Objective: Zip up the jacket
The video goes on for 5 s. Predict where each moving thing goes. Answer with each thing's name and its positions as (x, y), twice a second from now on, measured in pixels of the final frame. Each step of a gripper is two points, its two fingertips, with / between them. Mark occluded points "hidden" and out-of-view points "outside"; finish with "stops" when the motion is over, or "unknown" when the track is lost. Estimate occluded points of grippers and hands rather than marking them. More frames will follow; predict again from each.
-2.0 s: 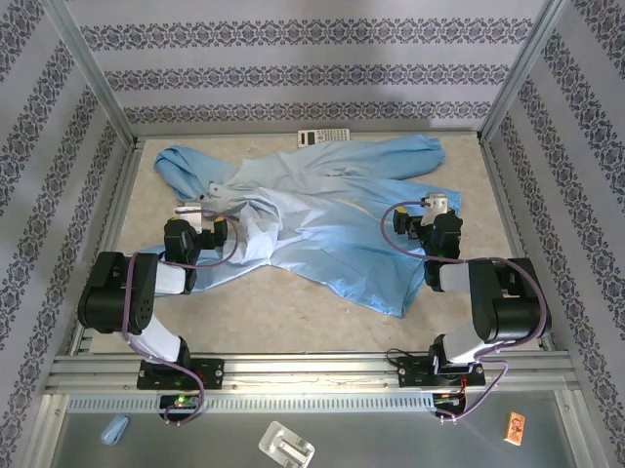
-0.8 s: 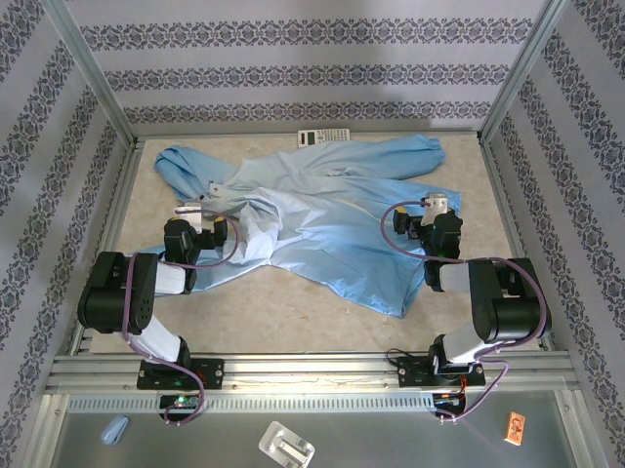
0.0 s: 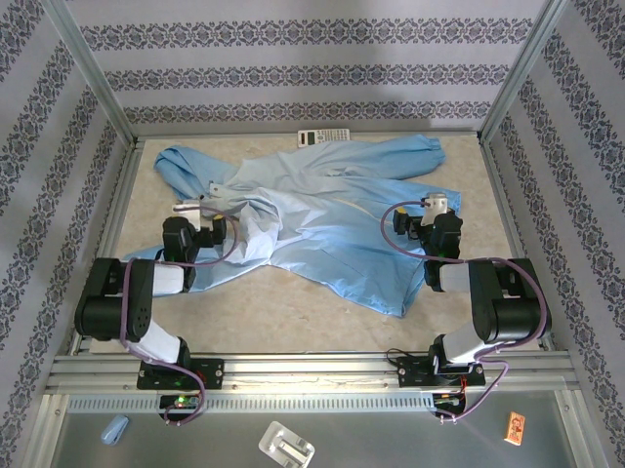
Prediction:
light blue hooded jacket: (311, 216) (311, 216) (312, 218) (306, 219) (297, 223) (295, 224) (290, 225) (292, 224) (293, 223) (294, 222) (296, 219)
robot's left gripper: (184, 217)/(217, 217) (200, 194)/(221, 194) (285, 234)/(299, 238) (273, 235)/(287, 234) (228, 224)/(241, 219) (228, 233)/(240, 227) (252, 202)/(263, 198) (267, 188)/(279, 185) (242, 215)/(259, 212) (285, 286)/(306, 289) (297, 285)/(298, 285)
robot's right gripper: (402, 209)/(435, 208) (405, 184)/(434, 185) (362, 205)/(376, 204) (340, 241)/(345, 241) (290, 241)/(301, 237) (332, 216)/(339, 215) (323, 260)/(325, 260) (317, 258)/(319, 257) (319, 242)/(321, 242) (322, 227)/(324, 227) (329, 226)/(331, 226)

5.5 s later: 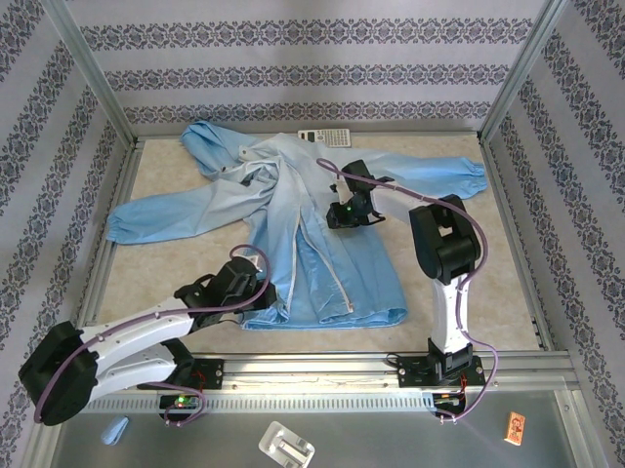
robot's left gripper: (275, 292)/(275, 292) (279, 277)/(279, 277) (284, 268)/(285, 268) (281, 270)/(281, 270) (279, 266)/(280, 266) (278, 269)/(279, 269) (266, 273)/(273, 269) (273, 257)/(276, 256) (285, 279)/(291, 277) stops
robot's right gripper: (332, 224)/(338, 224) (311, 235)/(324, 233) (303, 264)/(314, 267) (290, 268)/(301, 272) (292, 269)/(304, 274) (291, 271)/(291, 271) (292, 260)/(292, 260) (294, 253)/(295, 253) (291, 254)/(291, 254) stops

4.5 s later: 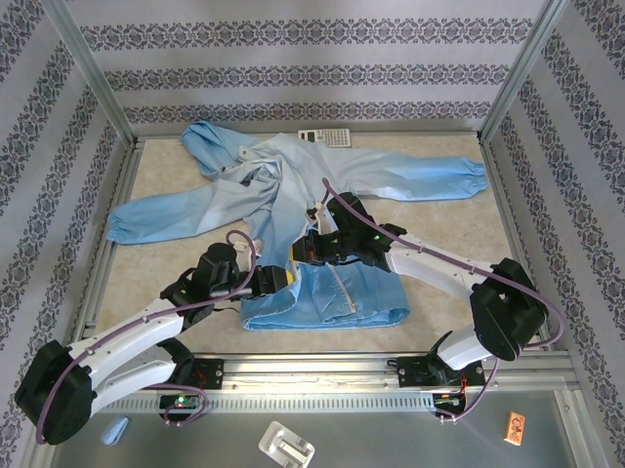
robot's left gripper: (284, 281)/(292, 279) (285, 279)/(293, 275) (286, 275)/(290, 273) (287, 275)/(288, 274) (283, 273)/(283, 273) (271, 273)/(271, 273) (267, 279)/(267, 279) (266, 283)/(266, 283) (262, 286)/(262, 286) stops
robot's right gripper: (290, 257)/(290, 257) (289, 256)/(289, 256) (288, 256)/(288, 256) (287, 256)/(287, 256) (307, 245)/(314, 249) (332, 273)/(347, 277) (328, 284)/(328, 284) (359, 242)/(359, 242) (303, 279)/(315, 276) (345, 296)/(358, 298) (323, 309)/(335, 311)

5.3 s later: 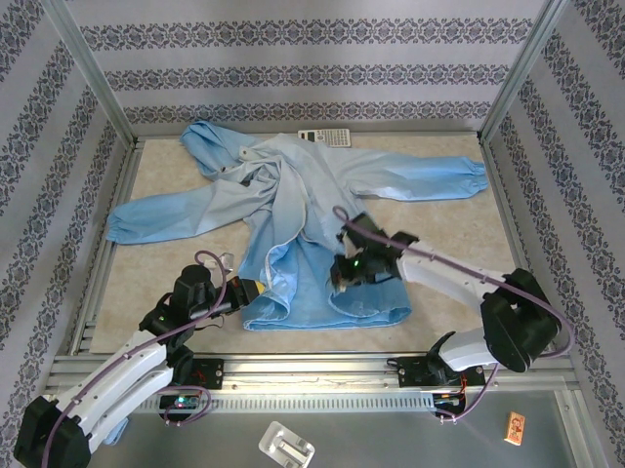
robot's left gripper: (262, 287)/(262, 287) (262, 287)/(262, 287) (260, 290)/(261, 290) (259, 291)/(259, 291) (259, 291)/(259, 291) (260, 293)/(260, 292) (260, 292)/(260, 292) (260, 293)/(260, 293) (260, 294)/(260, 293) (276, 301)/(276, 301) (274, 299)/(274, 299)
robot's right gripper: (334, 280)/(334, 280) (385, 211)/(385, 211) (358, 270)/(358, 270) (321, 295)/(329, 289) (304, 298)/(319, 292) (321, 294)/(335, 294) (306, 311)/(322, 311) (297, 312)/(306, 312) (303, 298)/(303, 298) (306, 303)/(308, 303) (302, 309)/(304, 309)

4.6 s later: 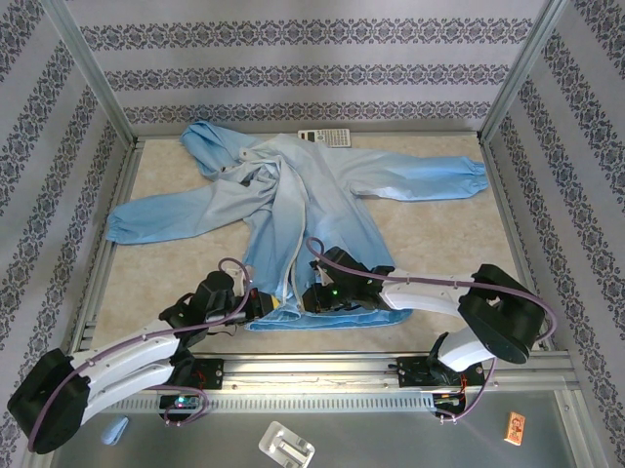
robot's left gripper: (276, 303)/(277, 303) (273, 298)/(274, 298) (274, 279)/(274, 279) (281, 262)/(281, 263) (284, 253)/(284, 253) (283, 254)/(283, 254) stops
robot's right gripper: (304, 305)/(308, 305) (302, 309)/(303, 309) (308, 274)/(308, 274) (318, 248)/(318, 248) (306, 252)/(306, 252) (305, 252)/(305, 251) (303, 255)/(303, 255) stops

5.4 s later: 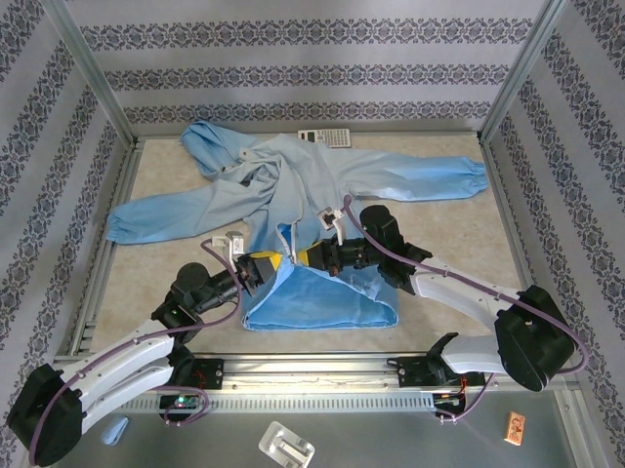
robot's left gripper: (278, 255)/(279, 255) (278, 257)/(278, 257) (278, 257)/(278, 257) (277, 259)/(277, 259) (279, 261)/(279, 262) (284, 269)/(284, 269) (284, 276)/(287, 278) (271, 276)/(279, 277) (281, 275)/(287, 274) (285, 277)/(289, 276) (287, 280)/(287, 280)
robot's right gripper: (299, 257)/(299, 257) (298, 258)/(298, 258) (297, 257)/(297, 257) (296, 254)/(296, 254) (297, 252)/(297, 252) (300, 256)/(300, 256) (301, 265)/(301, 265) (300, 271)/(300, 271) stops

